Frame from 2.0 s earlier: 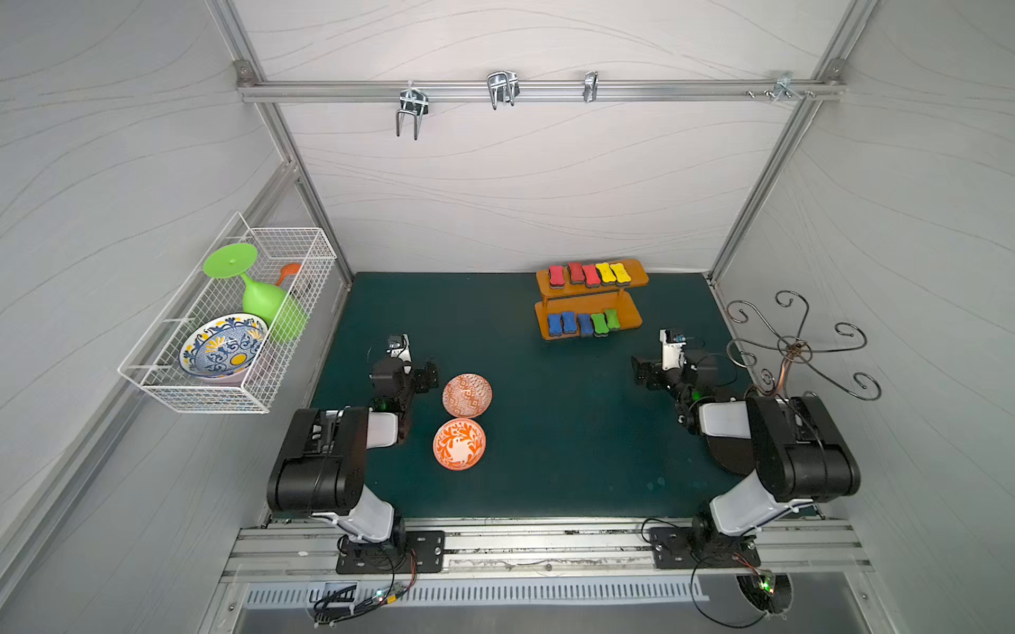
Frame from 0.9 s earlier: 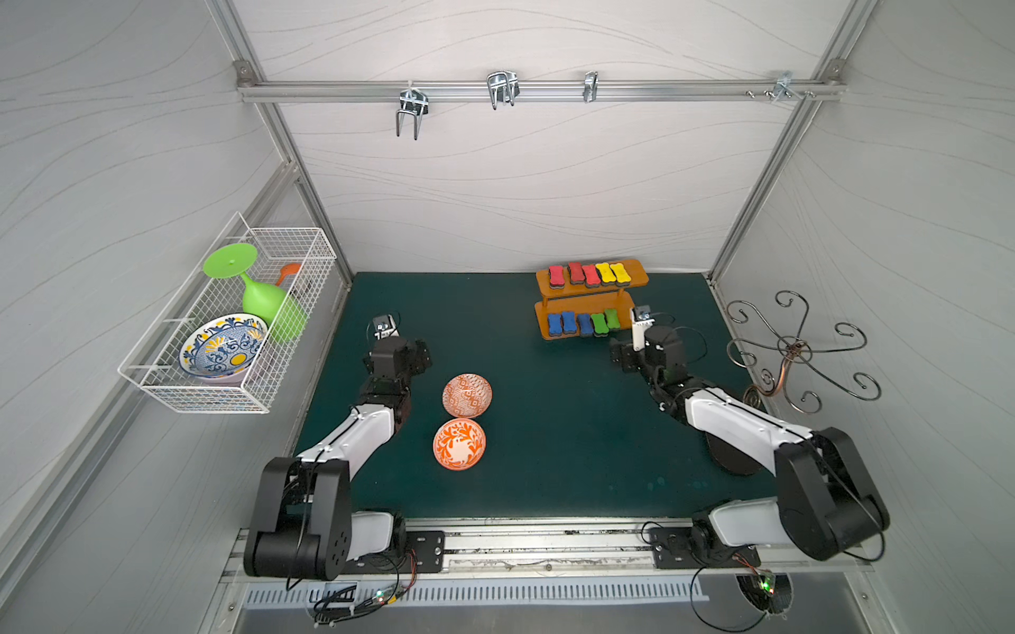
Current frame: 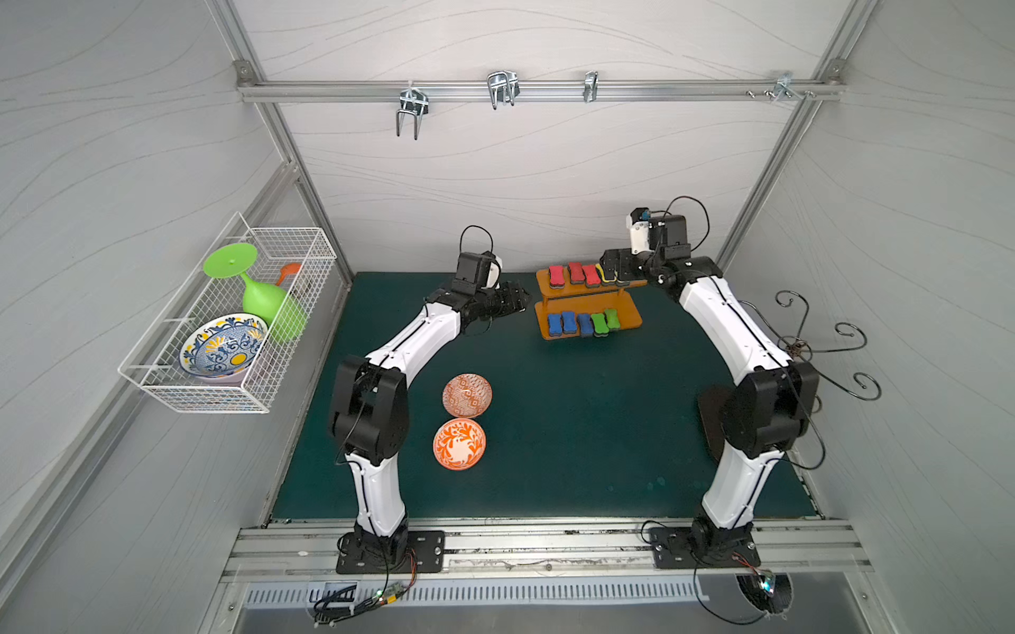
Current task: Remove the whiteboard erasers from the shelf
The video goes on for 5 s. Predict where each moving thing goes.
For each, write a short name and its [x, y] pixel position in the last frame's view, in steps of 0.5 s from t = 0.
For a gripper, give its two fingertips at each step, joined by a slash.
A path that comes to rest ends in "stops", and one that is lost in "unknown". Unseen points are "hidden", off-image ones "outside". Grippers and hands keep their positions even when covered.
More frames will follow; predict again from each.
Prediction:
orange two-tier shelf: [590, 300] [590, 300] [590, 300] [590, 300] [590, 300] [590, 300] [579, 298] [565, 297] [558, 296] stops
yellow whiteboard eraser: [620, 273] [620, 273] [620, 273] [620, 273] [620, 273] [620, 273] [608, 271] [592, 270] [585, 269] stops
yellow whiteboard eraser: [606, 273] [606, 273] [606, 273] [606, 273] [606, 273] [606, 273] [594, 271] [578, 270] [571, 269] stops
robot's left gripper: [509, 303]/[530, 296] [531, 292]/[544, 284] [535, 286]/[542, 278] [542, 282]/[545, 278] [543, 282]/[545, 279] [541, 282]/[542, 280] [522, 281]/[523, 279] [505, 279]/[506, 277] stops

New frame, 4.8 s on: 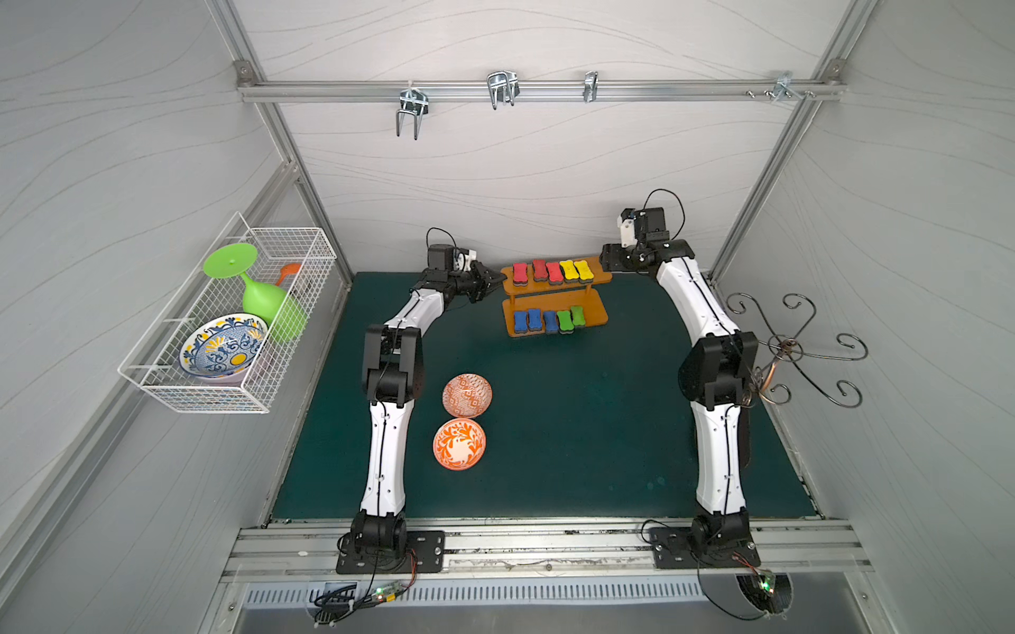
orange two-tier shelf: [557, 296] [552, 298] [541, 298] stops
yellow whiteboard eraser: [584, 269] [579, 271] [568, 270] [566, 269] [566, 269] [566, 269] [566, 270] [565, 271] stops
yellow whiteboard eraser: [569, 269] [565, 271] [554, 270] [552, 269] [552, 269] [552, 269] [552, 270] [551, 271] stops
robot's left gripper: [503, 279]/[504, 277] [498, 282]/[499, 279] [486, 281]/[487, 279] [485, 281]/[487, 279] [485, 281]/[487, 279] [485, 281]/[487, 279] [485, 281]/[487, 279] [484, 281]/[485, 279] [484, 282]/[485, 280] stops
robot's right gripper: [601, 259]/[624, 258] [592, 243]/[617, 240] [585, 255]/[604, 253] [582, 265]/[603, 265] [583, 272]/[601, 274] [581, 267]/[596, 271] [580, 270]/[593, 274] [585, 270]/[590, 272] [587, 274]/[591, 276] [586, 277]/[591, 278] [586, 286]/[591, 287]

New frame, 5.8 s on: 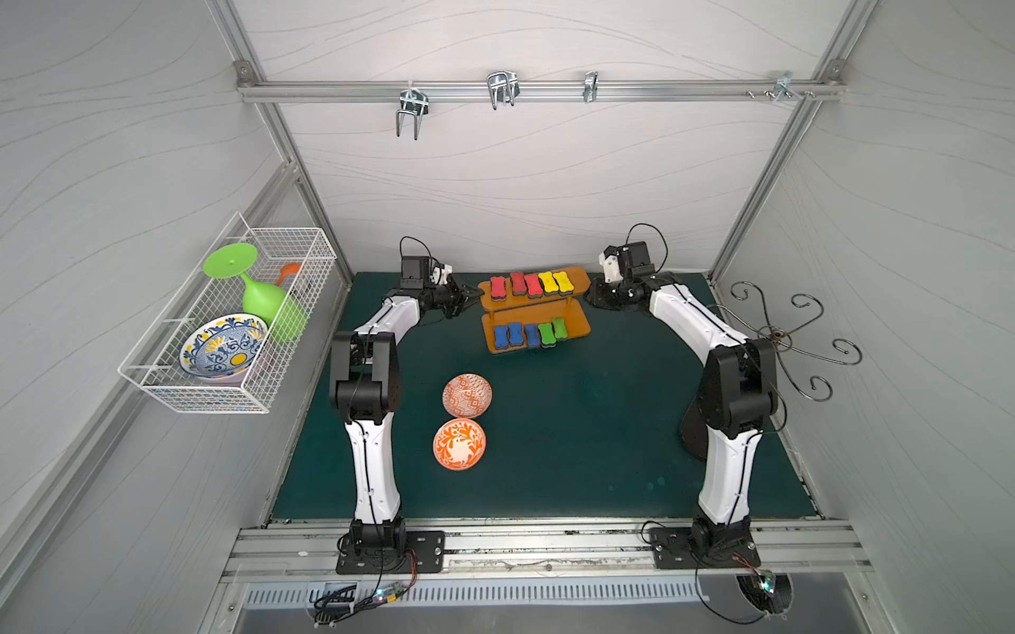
robot's left gripper: [482, 296]/[483, 293] [480, 293]/[482, 290] [478, 301]/[483, 292] [480, 299]/[484, 292] [482, 296]/[484, 292] [483, 300]/[484, 297] [488, 311]/[490, 309] [490, 317]/[492, 314] [485, 324]/[491, 316] stops
robot's right gripper: [585, 296]/[595, 297] [582, 272]/[602, 275] [580, 282]/[597, 287] [576, 282]/[587, 286] [580, 283]/[586, 286] [591, 292]/[593, 293] [591, 301]/[593, 301] [599, 311]/[601, 312] [593, 285]/[610, 288] [587, 281]/[602, 285] [578, 272]/[598, 275]

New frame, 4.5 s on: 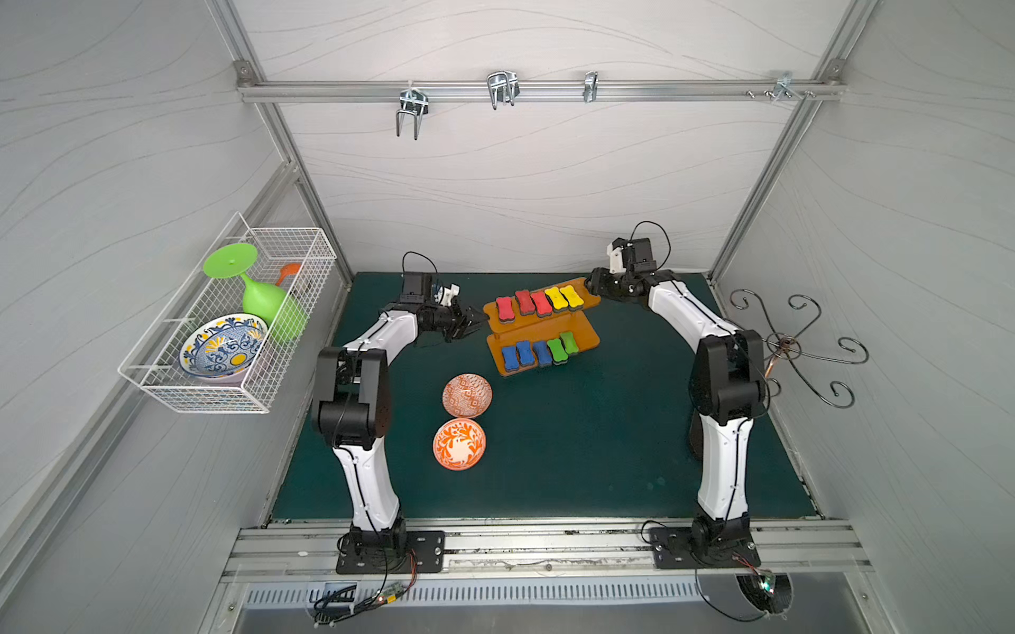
orange two-tier shelf: [542, 327] [542, 328] [542, 328] [543, 329] [544, 332] [544, 337] [548, 344] [547, 354] stops
yellow whiteboard eraser: [571, 296] [571, 296] [571, 296] [571, 297] [573, 304] [575, 312] [580, 318] [579, 330] stops
yellow whiteboard eraser: [557, 298] [557, 298] [557, 298] [557, 299] [557, 304] [559, 312] [563, 318] [563, 329] stops
robot's left gripper: [485, 323]/[489, 318] [485, 323]/[489, 318] [484, 325]/[490, 317] [484, 325]/[490, 315] [486, 325]/[492, 317] [492, 322]/[494, 319] [495, 330]/[497, 327] [490, 340]/[493, 337] [478, 347]/[485, 339] [460, 339]/[472, 333] [463, 360]/[476, 356]
robot's right gripper: [587, 282]/[603, 286] [579, 271]/[598, 274] [575, 275]/[596, 274] [578, 277]/[596, 276] [580, 283]/[595, 284] [587, 293]/[600, 294] [592, 299]/[605, 300] [592, 309]/[606, 310] [594, 310]/[611, 311] [588, 299]/[607, 298] [575, 332]/[596, 326]

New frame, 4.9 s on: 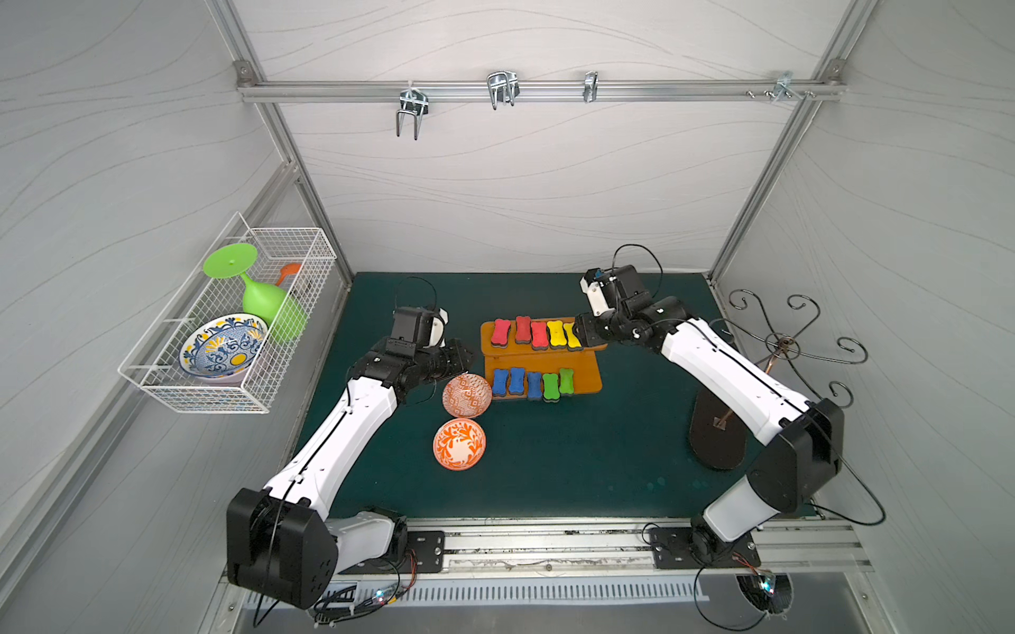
yellow whiteboard eraser: [574, 334] [574, 334] [574, 334] [574, 334] [576, 333] hidden hidden hidden hidden [601, 491] [601, 491]
robot's right gripper: [576, 329]/[596, 324] [572, 337]/[592, 332] [570, 336]/[589, 331] [573, 334]/[592, 329] [570, 324]/[590, 319] [570, 333]/[586, 328] [586, 355]/[599, 352] [602, 467]/[616, 463] [594, 485]/[609, 482] [589, 490]/[613, 485] [577, 433]/[603, 429]

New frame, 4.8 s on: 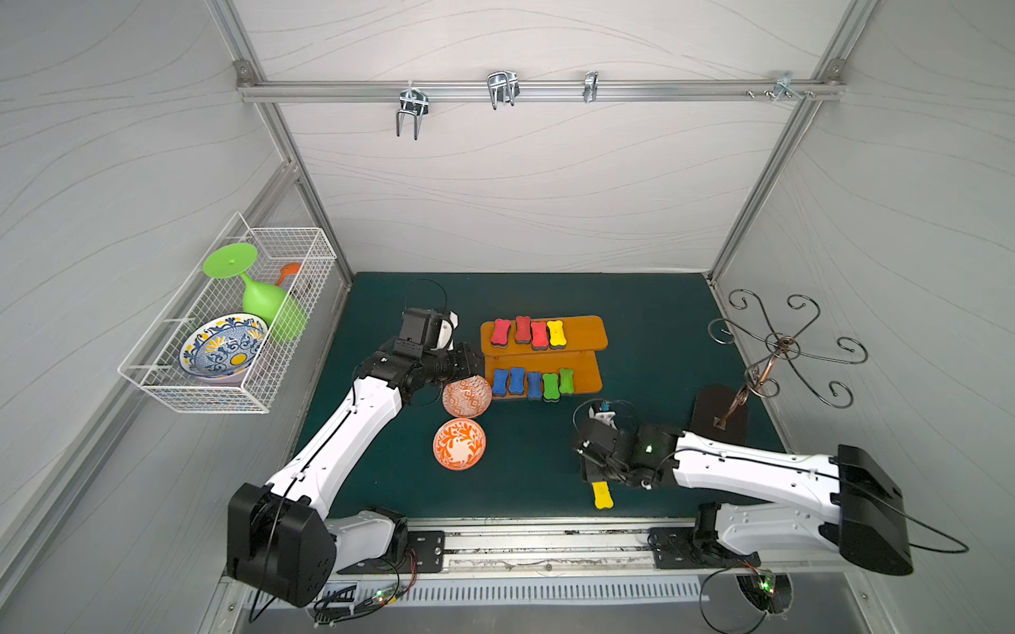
robot's right gripper: [582, 460]/[608, 457] [575, 399]/[601, 395] [562, 342]/[586, 338] [551, 335]/[574, 329] [551, 335]/[573, 330] [553, 333]/[575, 328] [551, 327]/[573, 322] [552, 330]/[568, 326] [568, 369]/[582, 366] [575, 470]/[591, 467] [563, 481]/[580, 478]

